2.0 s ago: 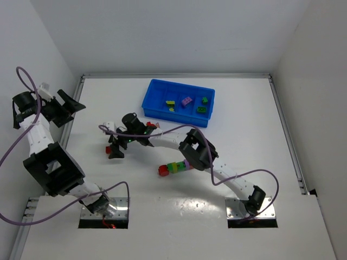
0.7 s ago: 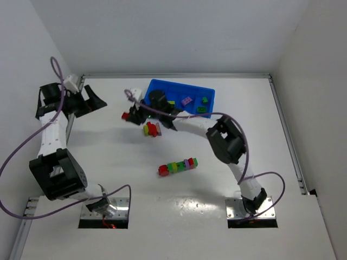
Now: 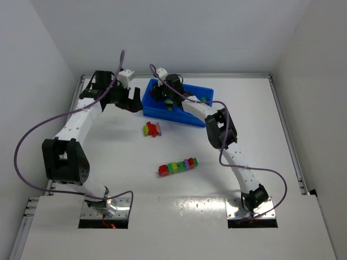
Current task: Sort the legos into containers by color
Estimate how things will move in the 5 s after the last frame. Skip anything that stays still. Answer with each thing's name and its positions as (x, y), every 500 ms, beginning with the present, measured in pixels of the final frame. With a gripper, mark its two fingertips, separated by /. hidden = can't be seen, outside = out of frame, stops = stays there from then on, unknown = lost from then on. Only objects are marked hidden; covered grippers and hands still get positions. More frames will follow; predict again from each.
small red brick: (153, 92) (157, 101) (157, 101) (157, 101) (157, 101) (157, 101) (157, 101) (157, 101) (157, 101) hidden hidden
long red brick: (150, 128) (150, 128) (150, 129) (152, 132) hidden hidden (174, 127) (175, 123) (175, 121) (176, 118) (175, 118)
red flower-shaped brick: (154, 130) (154, 130) (154, 130) (156, 134) (157, 139) (169, 133) (178, 128) (178, 125) (179, 123) (179, 121) (183, 118)
purple and orange rounded piece: (158, 129) (158, 129) (158, 129) (161, 133) (161, 138) (174, 132) (182, 127) (183, 125) (184, 124) (184, 122) (188, 118)
robot's left gripper: (129, 102)/(143, 108) (133, 115)/(143, 125) (144, 121)/(148, 134) (151, 127)/(154, 139) (151, 133)/(153, 142) (165, 123)/(168, 134) (171, 122)/(174, 133) (172, 117)/(175, 128) (173, 115)/(176, 127) stops
robot's right gripper: (153, 96)/(156, 93) (155, 97)/(164, 92) (184, 73)/(196, 67) (198, 87)/(210, 82) (199, 97)/(206, 97) (188, 120)/(190, 125) (180, 121)/(182, 124) (183, 123)/(185, 125) (183, 123)/(186, 125) (184, 122)/(184, 122) (188, 118)/(188, 118)

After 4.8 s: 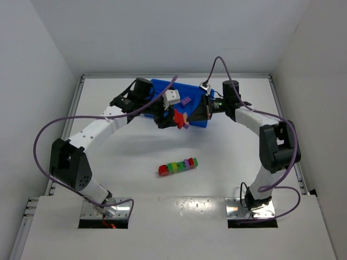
square lime brick: hidden hidden hidden hidden (159, 121) (154, 129) (158, 127) (159, 127) (160, 127) (164, 126) (165, 126)
long red brick: (176, 117) (172, 119) (166, 134) (165, 130) (164, 121) (158, 128) (163, 125) (164, 126) (165, 126) (169, 124) (170, 124)
red flower-shaped brick: (181, 120) (187, 113) (188, 114) (185, 128) (180, 144) (178, 153) stops
purple and orange rounded piece: (185, 121) (192, 112) (193, 113) (189, 126) (185, 142) (183, 150) stops
robot's left gripper: (173, 112)/(176, 124) (169, 115)/(172, 127) (163, 131)/(167, 139) (165, 130)/(170, 136) (160, 117)/(165, 127) (156, 123)/(161, 136) (161, 120)/(165, 134) (162, 120)/(166, 134) (163, 120)/(167, 134) (162, 120)/(167, 137) (162, 117)/(168, 133)
robot's right gripper: (187, 119)/(187, 120) (196, 111)/(196, 111) (194, 113)/(194, 113) (195, 116)/(195, 116) (185, 141)/(186, 142) (174, 121)/(177, 126) (166, 126)/(166, 131) (162, 127)/(162, 128) (164, 127)/(164, 128) (168, 125)/(167, 125) (169, 125)/(168, 126)

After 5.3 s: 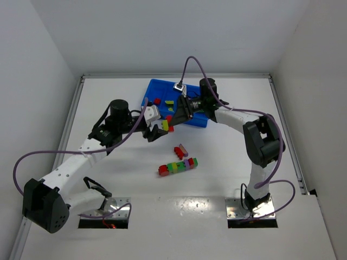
square lime brick: (165, 125) (165, 125) (164, 126) (166, 108) hidden (173, 98) hidden hidden hidden hidden hidden
long red brick: (170, 123) (170, 123) (183, 112) (185, 108) (195, 105) (178, 93) (158, 94) (151, 94) (156, 87) (157, 89) hidden
robot's left gripper: (164, 118)/(168, 132) (166, 120)/(169, 131) (165, 121)/(168, 132) (163, 103)/(170, 110) (170, 99)/(177, 102) (158, 80)/(172, 83) (103, 68)/(118, 67) (114, 80)/(129, 84) (120, 86)/(135, 91) stops
robot's right gripper: (168, 125)/(168, 125) (169, 124)/(168, 124) (181, 113)/(181, 114) (183, 108)/(184, 109) (193, 105)/(194, 105) (188, 91)/(190, 91) (146, 105)/(150, 104) (152, 96)/(156, 95) (154, 88)/(158, 87) (156, 89)/(160, 89) (149, 105)/(151, 103)

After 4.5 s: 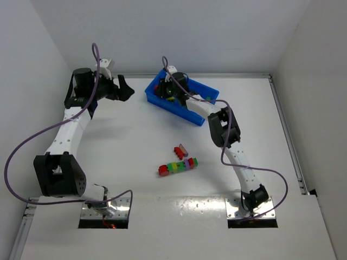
long red brick: (157, 89) hidden hidden hidden (152, 113) stops
red flower-shaped brick: (178, 153) (178, 153) (178, 153) (178, 153) (178, 153) (178, 153) (178, 153) (178, 153) (178, 152) (183, 143) (189, 138)
purple and orange rounded piece: (183, 150) (183, 150) (183, 150) (183, 150) (183, 150) (183, 150) hidden hidden hidden (190, 136) (193, 135)
blue divided tray: (182, 97) (178, 103) (176, 105) stops
curved lime brick: (170, 99) (168, 107) (167, 111) (167, 111) (167, 111) (167, 111) (167, 111) (167, 111) (167, 111) hidden hidden
robot's left gripper: (119, 87)/(134, 91) (120, 87)/(135, 91) (127, 93)/(141, 99) (165, 124)/(168, 135) (179, 141)/(187, 152) (178, 142)/(188, 153) (179, 144)/(188, 156) (179, 148)/(186, 156) (181, 146)/(188, 154) (183, 133)/(189, 141) (189, 130)/(196, 139)
robot's right gripper: (155, 92)/(159, 91) (149, 106)/(151, 105) (151, 109)/(159, 103) (212, 86)/(227, 84) (235, 115)/(254, 113) (235, 119)/(253, 118) (236, 120)/(254, 120) (237, 120)/(254, 120) (235, 120)/(251, 121) (210, 128)/(219, 130) (198, 131)/(205, 133)

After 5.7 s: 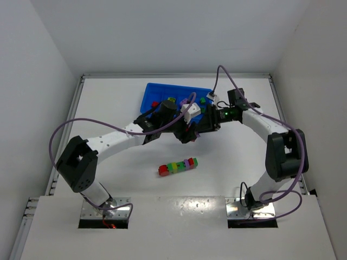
red flower-shaped brick: (191, 134) (191, 133) (191, 133) (192, 131) (194, 127) (191, 128) (188, 127) (183, 130) (180, 128) (175, 126) (172, 111)
purple and orange rounded piece: (196, 132) (196, 132) (195, 131) (196, 128) (199, 124) (196, 124) (192, 123) (186, 125) (189, 120) (198, 110) (193, 102)
robot's left gripper: (191, 128)/(197, 137) (190, 127)/(197, 136) (190, 127)/(197, 136) (191, 125)/(197, 135) (173, 122)/(183, 132) (184, 124)/(183, 126) (183, 129)/(181, 131) (183, 126)/(182, 128) (183, 125)/(182, 126) (172, 124)/(174, 129) (166, 104)/(172, 107)
robot's right gripper: (193, 130)/(196, 132) (194, 130)/(196, 131) (191, 130)/(195, 133) (192, 131)/(193, 132) (197, 126)/(198, 127) (194, 127)/(195, 127) (190, 127)/(190, 127) (184, 129)/(184, 129) (186, 124)/(186, 124) (196, 113)/(198, 113) (188, 104)/(192, 104)

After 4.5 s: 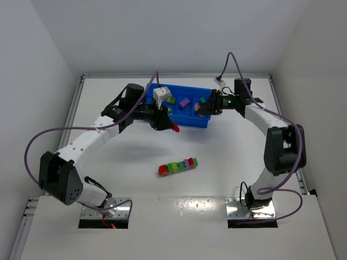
red flower-shaped brick: (175, 126) (171, 109) (167, 104) (158, 104) (154, 107) (155, 107) hidden (155, 107) stops
purple and orange rounded piece: (199, 109) (192, 101) (189, 102) (186, 103) (185, 104) (187, 112) stops
robot's left gripper: (171, 121)/(174, 126) (167, 105)/(172, 107) (162, 97)/(169, 98) (154, 97)/(161, 97) (150, 96)/(161, 97) (146, 95)/(161, 97) (159, 115)/(168, 126) (166, 155)/(170, 168) (163, 154)/(168, 167) (162, 158)/(166, 172) (164, 160)/(167, 174)
robot's right gripper: (196, 112)/(198, 113) (189, 104)/(192, 104) (186, 105)/(190, 105) (185, 105)/(189, 105) (184, 107)/(188, 106) (180, 105)/(190, 104) (197, 121)/(203, 112) (206, 161)/(209, 148) (199, 165)/(199, 151) (193, 164)/(193, 150) (193, 167)/(192, 154)

